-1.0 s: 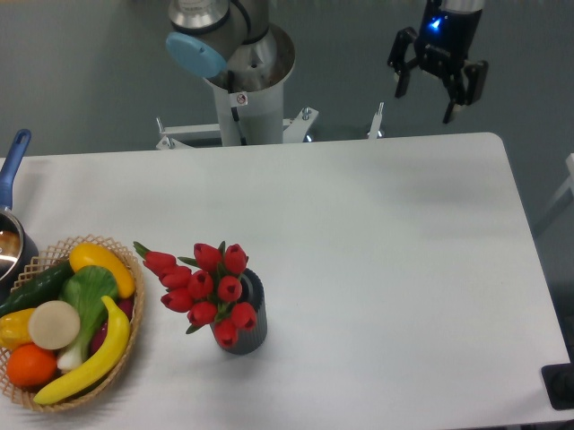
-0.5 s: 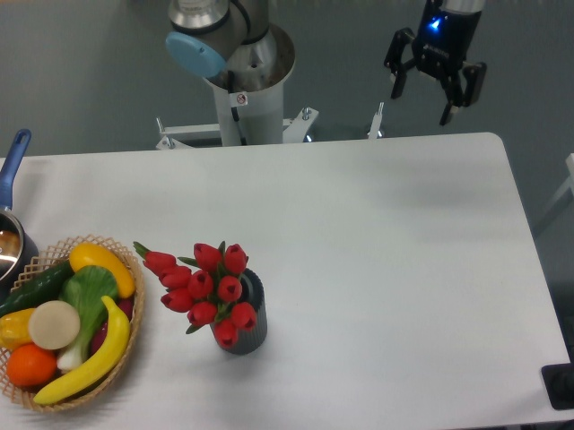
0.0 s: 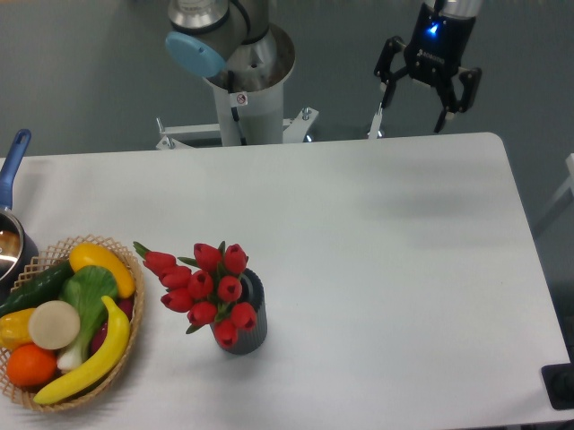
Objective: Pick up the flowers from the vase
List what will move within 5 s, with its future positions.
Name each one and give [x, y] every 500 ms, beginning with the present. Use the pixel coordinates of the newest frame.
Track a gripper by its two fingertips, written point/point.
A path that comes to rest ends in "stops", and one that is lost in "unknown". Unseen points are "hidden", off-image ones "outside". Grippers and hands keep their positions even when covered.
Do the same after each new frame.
gripper: [435, 130]/[386, 108] [412, 147]/[361, 125] [364, 176]/[316, 152] [327, 207]/[282, 176] [281, 251]/[244, 214] [271, 278]/[234, 237] [269, 283]/[231, 241] [254, 297]/[220, 253] [243, 307]/[210, 262] [238, 313]/[206, 267] [231, 316]/[202, 273]

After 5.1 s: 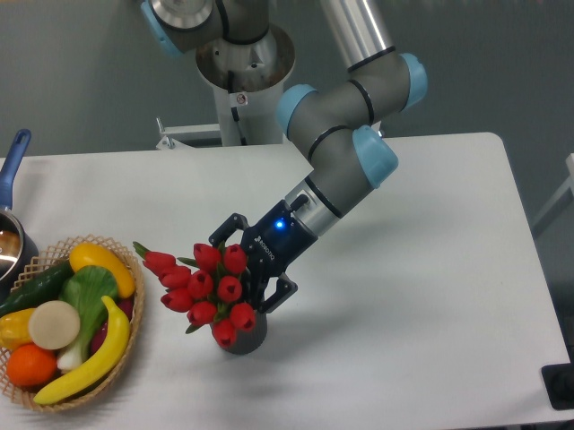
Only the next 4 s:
red tulip bouquet: [209, 292] [205, 288] [208, 285] [207, 274] [205, 260] [205, 254] [218, 238] [247, 210] [330, 197]
gripper: [231, 316]/[203, 275] [223, 310]/[204, 284] [225, 307]/[209, 286] [221, 297]/[204, 275] [216, 286]/[198, 263] [217, 287]/[197, 263] [216, 275]/[191, 249] [226, 247]/[196, 222] [344, 236]/[311, 217]

